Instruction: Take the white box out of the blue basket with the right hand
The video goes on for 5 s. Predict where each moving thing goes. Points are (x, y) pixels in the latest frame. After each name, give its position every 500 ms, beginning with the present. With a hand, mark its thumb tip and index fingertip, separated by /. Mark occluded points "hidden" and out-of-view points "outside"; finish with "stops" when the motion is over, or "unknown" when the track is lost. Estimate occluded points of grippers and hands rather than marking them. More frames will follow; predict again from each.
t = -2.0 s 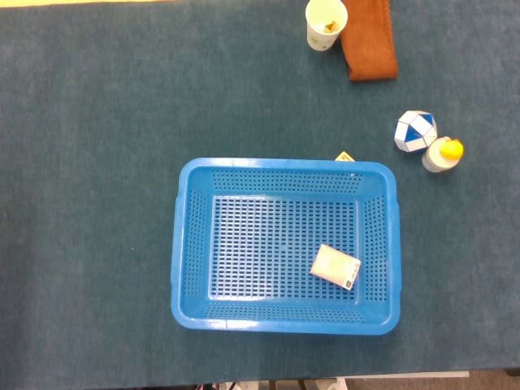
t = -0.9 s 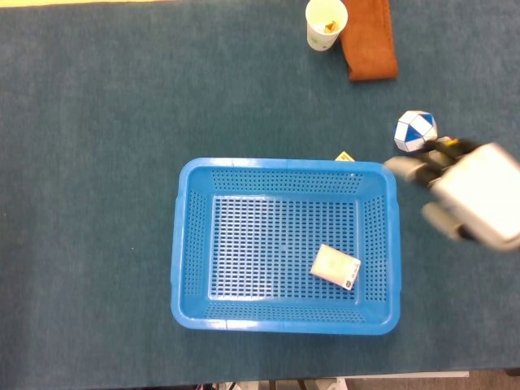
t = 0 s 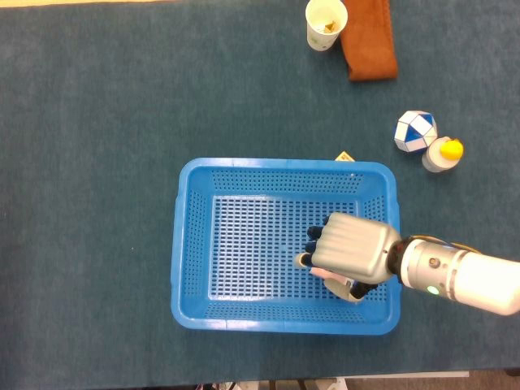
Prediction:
small white and pink box: (335, 266) (335, 266) (335, 266) (335, 266) hidden hidden (328, 262) hidden (328, 262) hidden (301, 255)
right robot hand: (325, 282)/(297, 261) (330, 281)/(310, 267) (323, 280)/(302, 267) (305, 275)/(284, 262) (319, 283)/(299, 272) (316, 280)/(296, 267) (299, 269)/(280, 255) (319, 276)/(300, 263) (325, 279)/(309, 266) (309, 275)/(293, 262) (286, 266)/(261, 252)

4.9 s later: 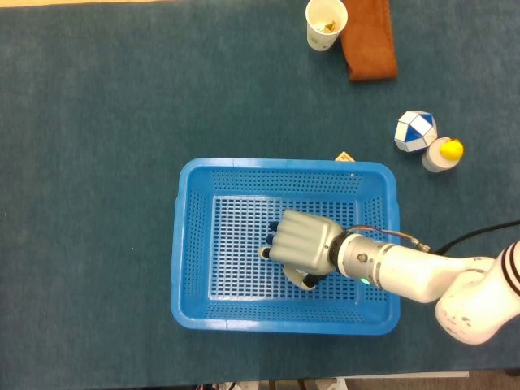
small white and pink box: (302, 255) (298, 255) (298, 255) (298, 255) (298, 255) hidden hidden (311, 227) (377, 164) (397, 156) (339, 171)
right robot hand: (284, 269)/(261, 253) (294, 253)/(262, 248) (296, 255)/(264, 253) (302, 257)/(263, 256) (305, 259)/(263, 256) (305, 260)/(264, 258) (304, 258)/(263, 255) (319, 230)/(277, 222) (387, 168)/(350, 143) (434, 163)/(399, 111) (465, 154)/(421, 82)

